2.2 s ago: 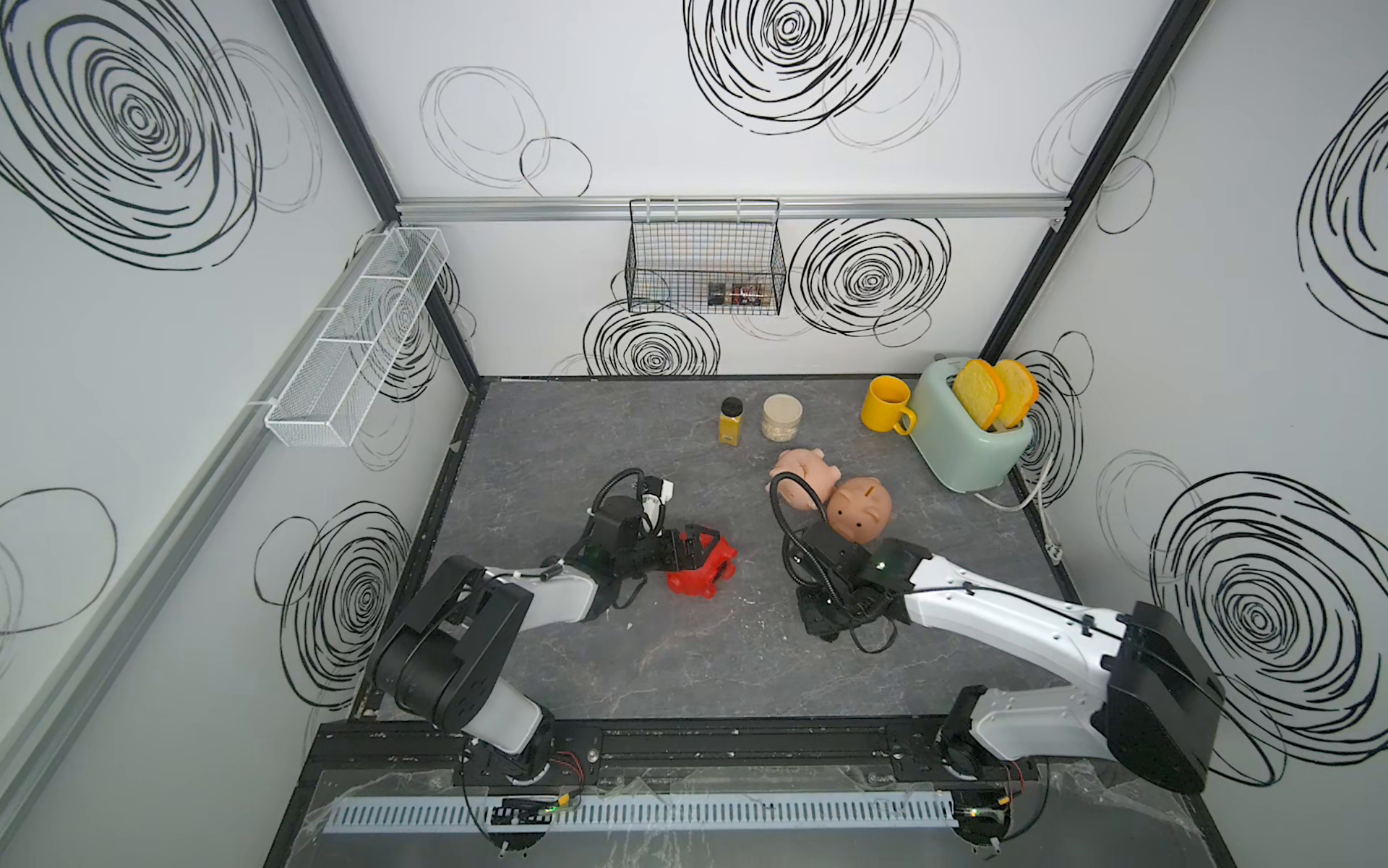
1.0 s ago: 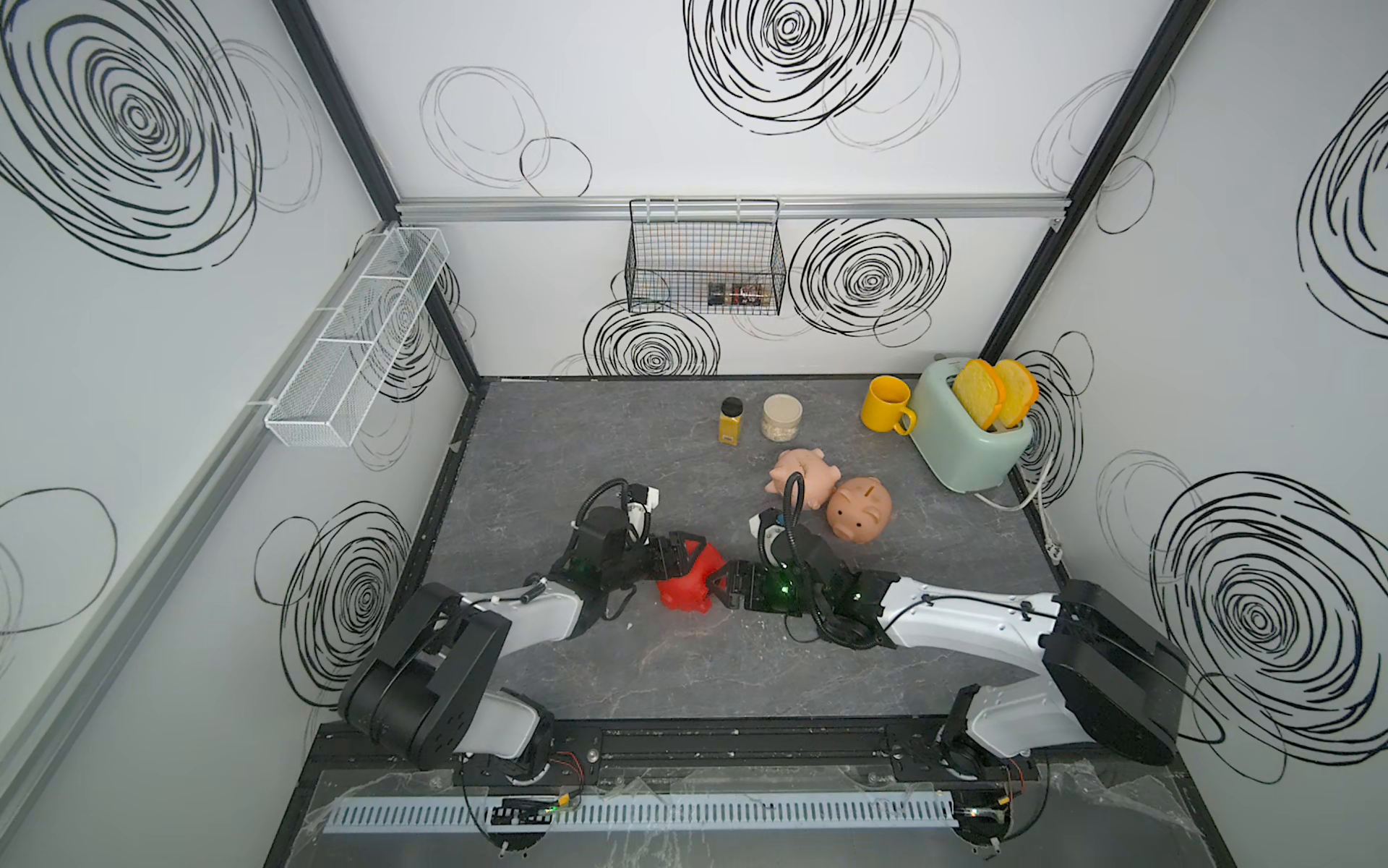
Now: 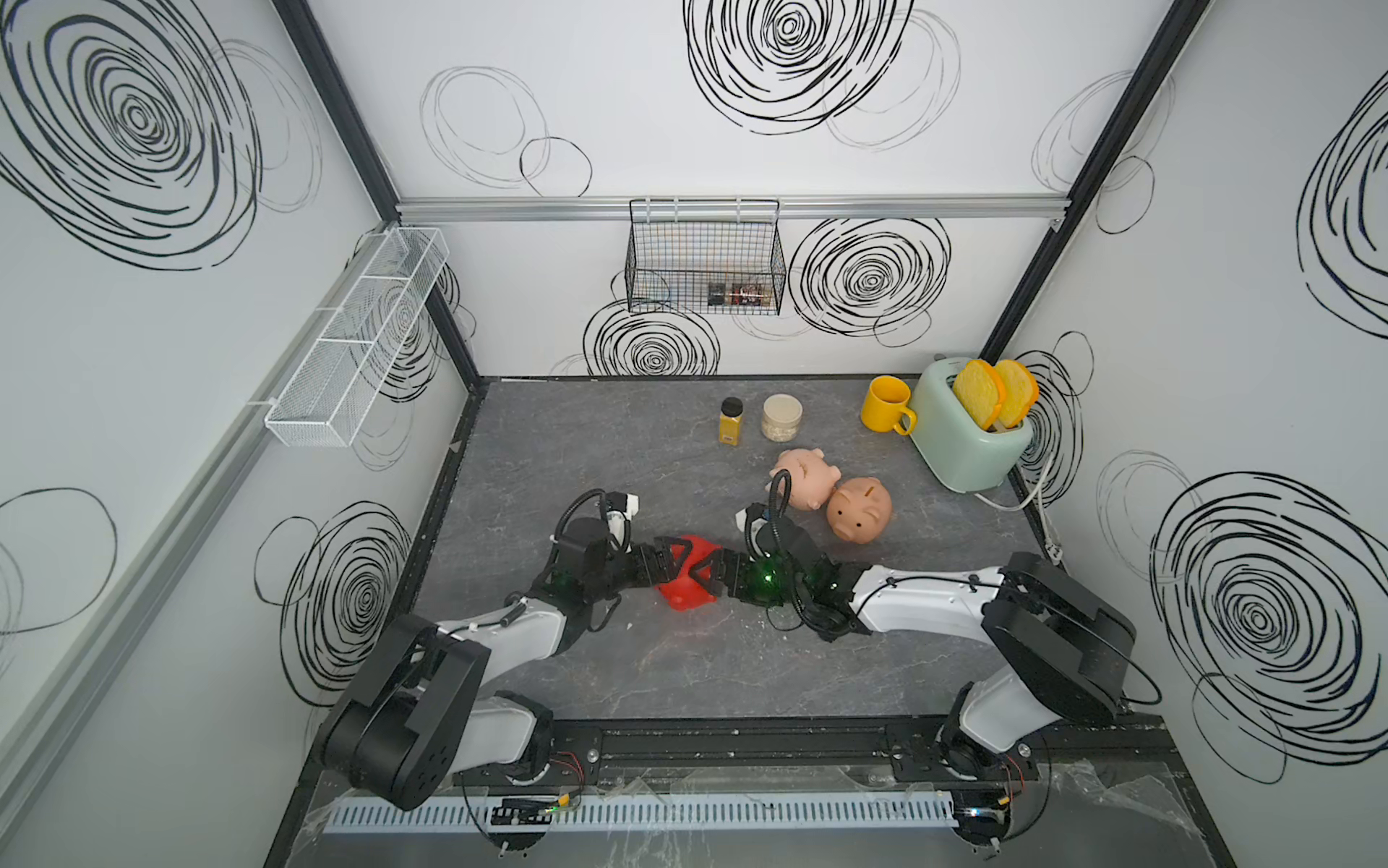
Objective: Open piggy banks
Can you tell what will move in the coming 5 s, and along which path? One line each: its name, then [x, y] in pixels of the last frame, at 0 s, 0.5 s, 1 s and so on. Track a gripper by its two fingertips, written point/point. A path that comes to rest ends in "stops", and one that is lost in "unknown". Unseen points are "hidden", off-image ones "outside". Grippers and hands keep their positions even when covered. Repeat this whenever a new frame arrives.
robot's left gripper: [655, 549]/[690, 545] [659, 550]/[686, 545] [662, 548]/[685, 545] [660, 548]/[684, 544] [648, 557]/[679, 551] [656, 574]/[687, 565] [660, 588]/[691, 575] [668, 590]/[696, 575] stops
robot's right gripper: [692, 570]/[726, 580] [702, 564]/[734, 574] [690, 551]/[725, 561] [693, 554]/[723, 566] [707, 553]/[729, 569] stops

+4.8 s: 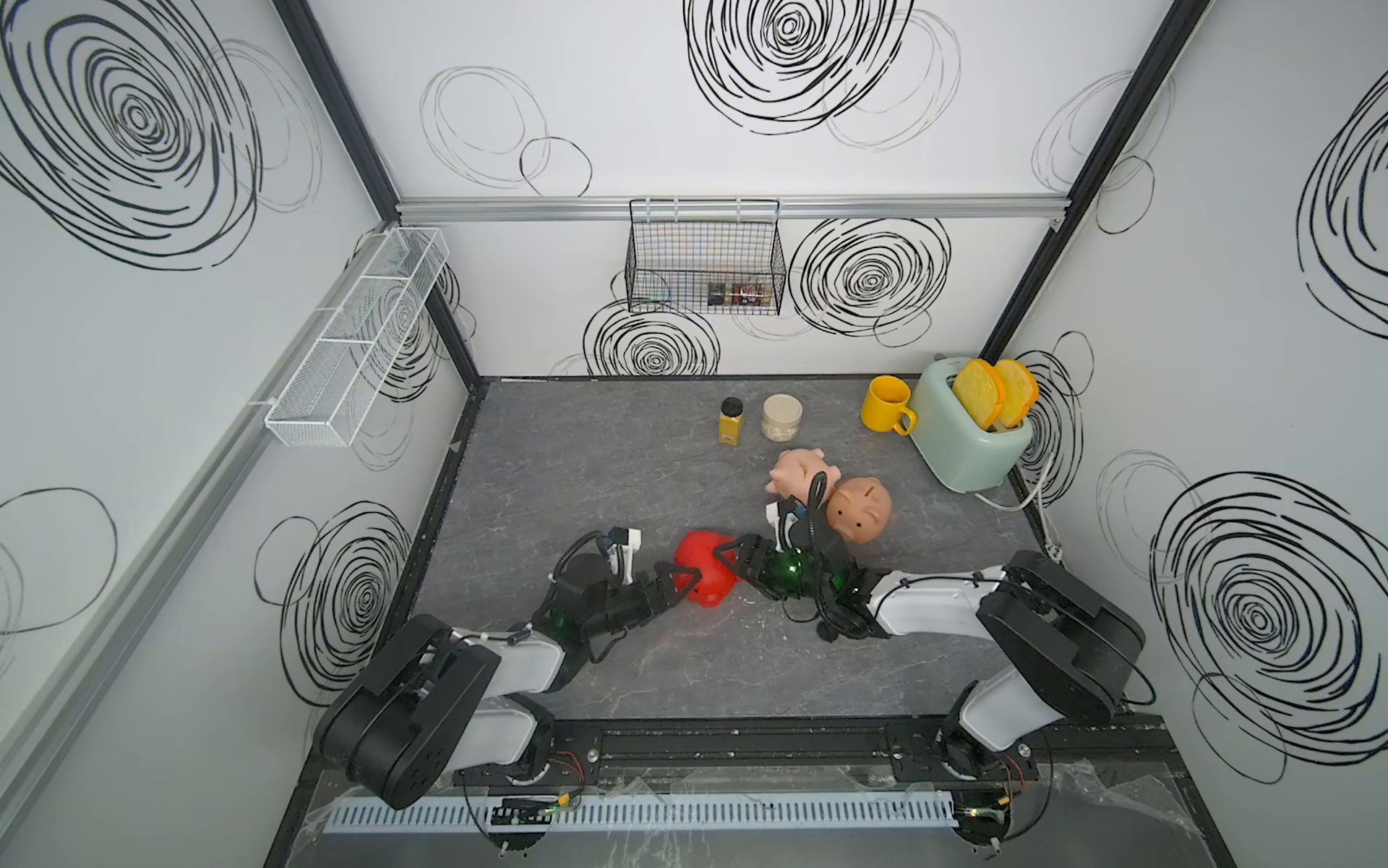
red piggy bank: [705, 566] [705, 566] [705, 566] [703, 560] [692, 540] [675, 511] [657, 482] [642, 464] stops
robot's left gripper: [677, 592]/[701, 575] [676, 592]/[698, 571] [677, 590]/[696, 568] [676, 586]/[696, 567] [657, 558]/[690, 545] [631, 517]/[676, 510] [626, 477]/[671, 474] [614, 457]/[658, 455] [609, 456]/[657, 455] [594, 443]/[646, 435] [682, 510]/[733, 522]
robot's right gripper: [715, 553]/[736, 569] [714, 553]/[736, 568] [714, 553]/[736, 569] [712, 556]/[741, 573] [772, 512]/[807, 525] [773, 496]/[810, 493] [761, 518]/[798, 508] [743, 534]/[783, 516] [744, 532]/[786, 515] [778, 506]/[820, 498] [813, 470]/[854, 476]

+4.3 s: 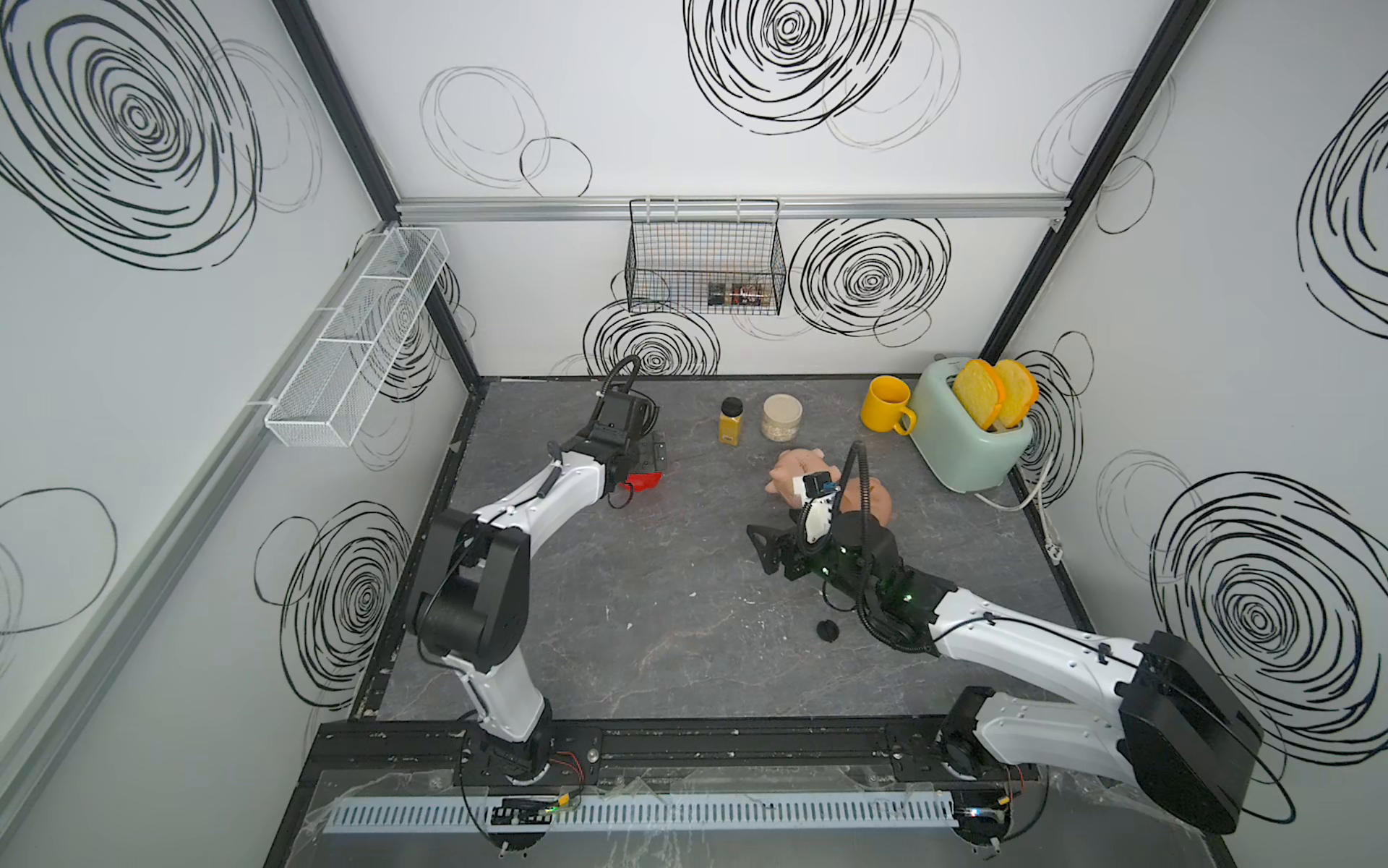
light pink piggy bank: [802, 477] [802, 478] [801, 479] [800, 480] [775, 493] [752, 502] stops
robot's left gripper: [605, 451]/[654, 447] [632, 470]/[686, 468] [686, 532]/[733, 544] [690, 523]/[732, 529] [683, 524]/[723, 525] [680, 527]/[720, 527] [701, 532]/[741, 538] [706, 538]/[747, 545] [708, 537]/[748, 545] [719, 538]/[757, 548] [733, 538]/[767, 552]
robot's right gripper: [750, 526]/[792, 511] [817, 486]/[859, 490] [801, 445]/[840, 452] [793, 457]/[832, 461] [761, 477]/[801, 478] [754, 485]/[801, 483] [806, 583]/[830, 582] [818, 623]/[828, 622] stops

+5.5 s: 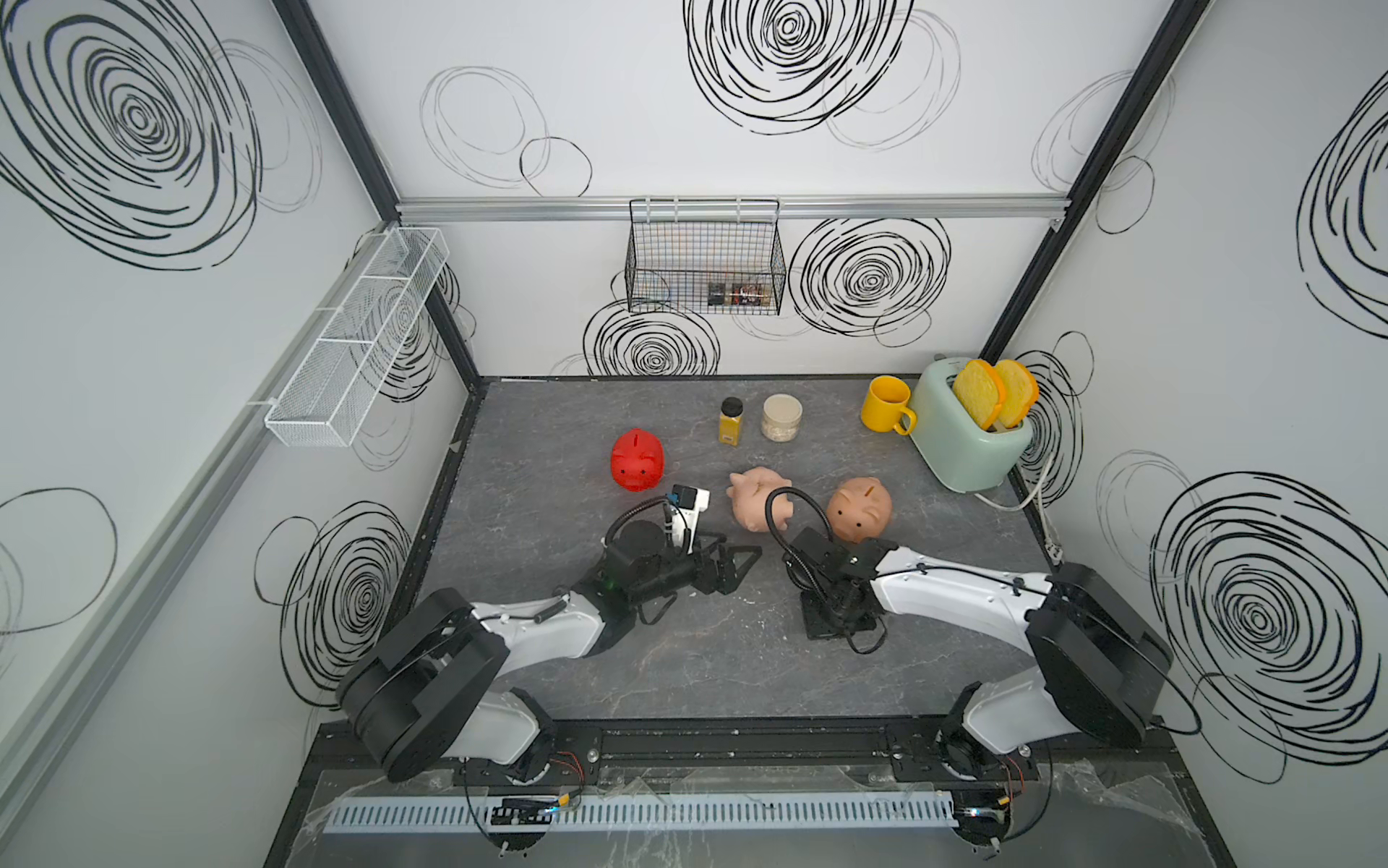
robot's left gripper: [725, 534]/[759, 548] [640, 528]/[672, 521] [583, 539]/[606, 515] [579, 540]/[600, 515] [581, 542]/[601, 517] [582, 542]/[602, 517] [582, 543]/[602, 518] [608, 524]/[635, 508] [682, 522]/[715, 521] [705, 522]/[738, 524] [705, 531]/[738, 531]
robot's right gripper: [824, 626]/[827, 626] [749, 557]/[751, 557] [658, 513]/[660, 512] [650, 498]/[652, 498] [636, 499]/[638, 499] [632, 505]/[636, 504] [630, 505]/[637, 504] [667, 482]/[675, 481] [777, 472]/[789, 474] [759, 467]/[798, 472] [747, 468]/[785, 472]

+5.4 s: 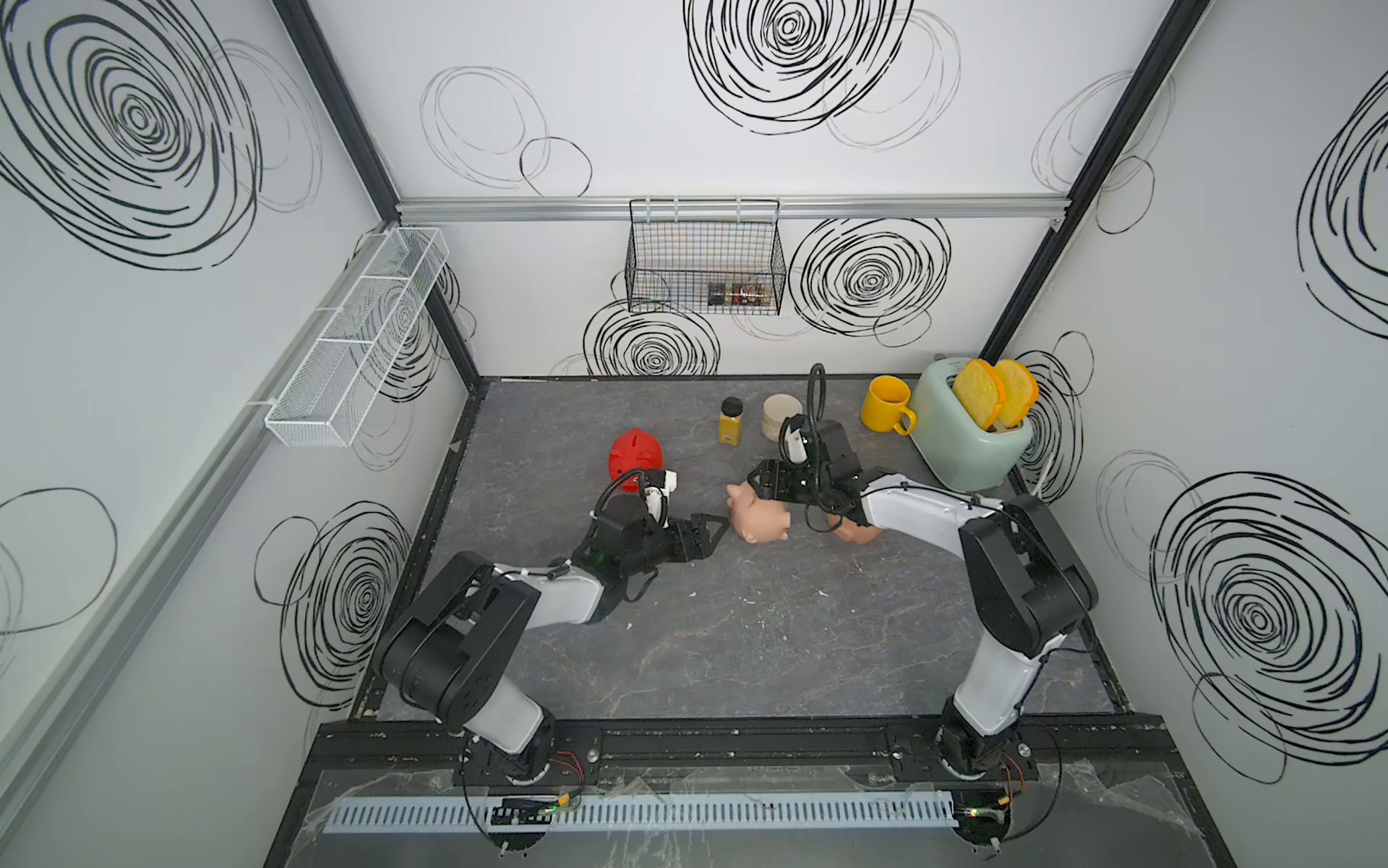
light pink piggy bank: [757, 512] [742, 545] [740, 545] [749, 551] [750, 546] [749, 544] [748, 542] [749, 542] [749, 544] [743, 563] [737, 582]
robot's left gripper: [695, 525]/[728, 522] [693, 531]/[726, 528] [689, 550]/[725, 549] [692, 562]/[729, 560] [706, 555]/[744, 556] [711, 565]/[750, 564] [708, 571]/[748, 569] [702, 567]/[742, 563] [698, 565]/[738, 560] [697, 574]/[736, 571] [685, 590]/[727, 589]
robot's right gripper: [748, 478]/[780, 482] [733, 510]/[764, 514] [740, 528]/[767, 534] [742, 558]/[767, 559] [794, 526]/[816, 530] [770, 493]/[791, 496] [752, 495]/[775, 497] [755, 503]/[778, 504] [765, 507]/[788, 509] [741, 528]/[763, 527] [733, 537]/[756, 535]

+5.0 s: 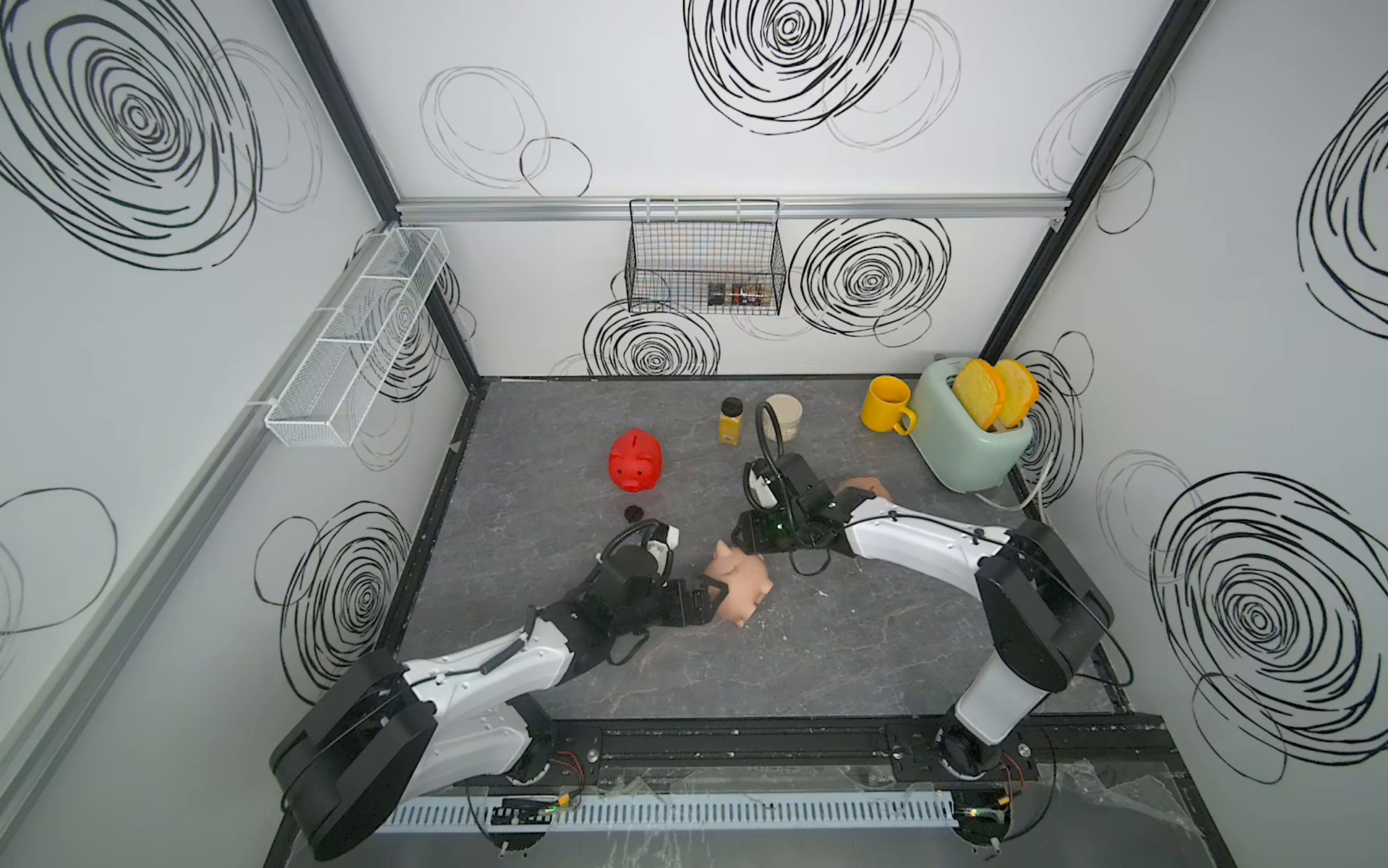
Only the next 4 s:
robot's left gripper: [685, 590]/[727, 589] [684, 559]/[725, 558] [697, 565]/[737, 565] [701, 569]/[741, 569] [703, 568]/[743, 569] [704, 564]/[747, 567] [703, 563]/[745, 564] stops
robot's right gripper: [733, 537]/[756, 535] [780, 550]/[805, 552] [767, 592]/[790, 594] [757, 594]/[779, 595] [752, 596]/[774, 597] [751, 596]/[772, 597] [769, 585]/[786, 588] [774, 582]/[784, 587] [758, 594]/[765, 598]

